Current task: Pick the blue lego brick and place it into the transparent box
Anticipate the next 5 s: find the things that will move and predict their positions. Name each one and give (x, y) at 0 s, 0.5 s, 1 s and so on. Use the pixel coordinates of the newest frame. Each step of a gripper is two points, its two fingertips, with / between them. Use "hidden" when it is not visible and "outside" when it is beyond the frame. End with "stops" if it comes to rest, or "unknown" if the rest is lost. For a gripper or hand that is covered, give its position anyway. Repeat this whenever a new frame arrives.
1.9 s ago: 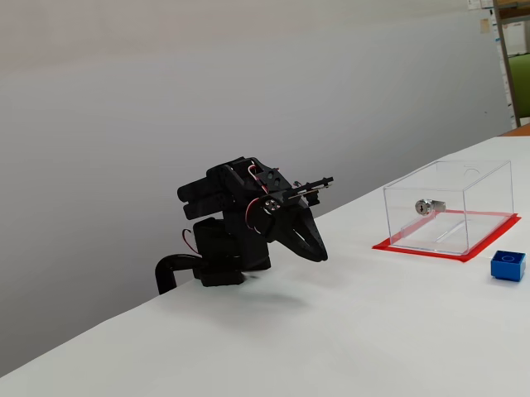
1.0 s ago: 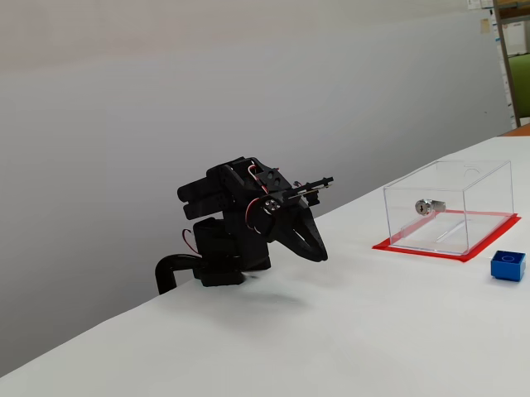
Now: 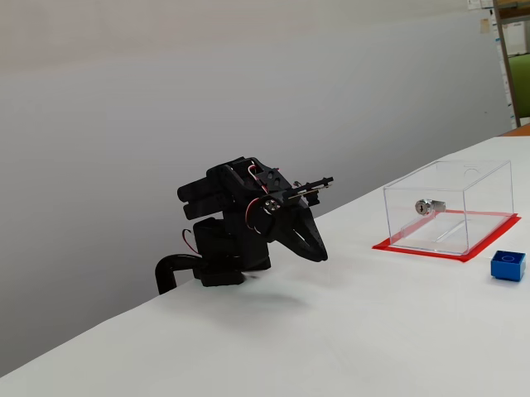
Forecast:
gripper: (320, 276)/(320, 276) (320, 276)/(320, 276) (320, 276)/(320, 276) (320, 276)/(320, 276) (320, 276)/(320, 276) (320, 276)/(320, 276) (343, 260)/(343, 260) (334, 268)/(334, 268) (330, 240)/(330, 240) (351, 235)/(350, 235) (392, 232)/(391, 232)

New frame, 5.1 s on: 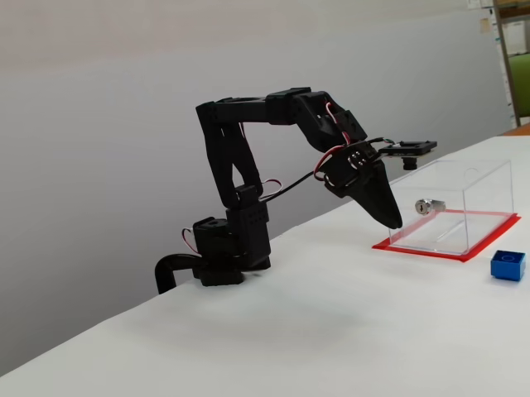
gripper: (399, 228)/(398, 228) (420, 209)/(420, 210) (426, 209)/(417, 218) (461, 208)/(452, 220) (493, 227)/(488, 239) (515, 239)/(510, 254) (519, 257)/(515, 272) (524, 262)/(521, 277) (522, 266)/(519, 281) (522, 265)/(520, 275) (522, 265)/(520, 275)

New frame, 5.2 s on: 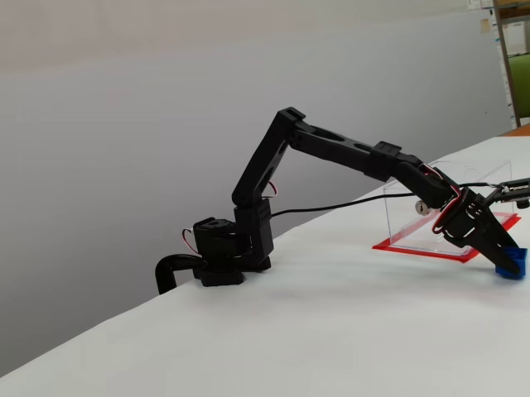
blue lego brick: (511, 262) (524, 194) (506, 139) (490, 112) (477, 131) (465, 149) (467, 179) (484, 217) stops
gripper: (527, 259)/(525, 268) outside (516, 116)/(516, 120) (497, 90)/(499, 93) (467, 100)/(473, 102) (458, 123)/(464, 125) (458, 123)/(468, 127) (457, 122)/(468, 127) (456, 122)/(457, 122) (456, 112)/(456, 112) (410, 130)/(410, 130)

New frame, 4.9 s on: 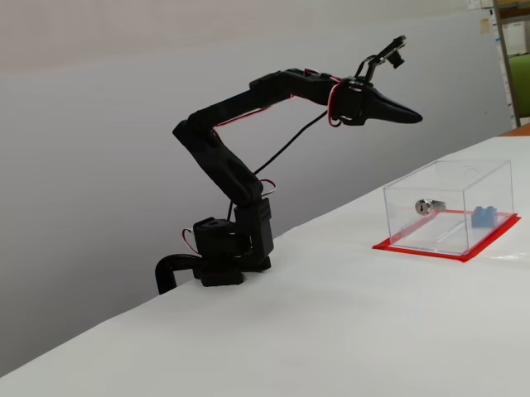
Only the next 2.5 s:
gripper: (421, 121)/(421, 121) (368, 169)/(368, 169) (345, 233)/(345, 233) (336, 257)/(336, 257) (327, 272)/(327, 272) (327, 272)/(327, 272)

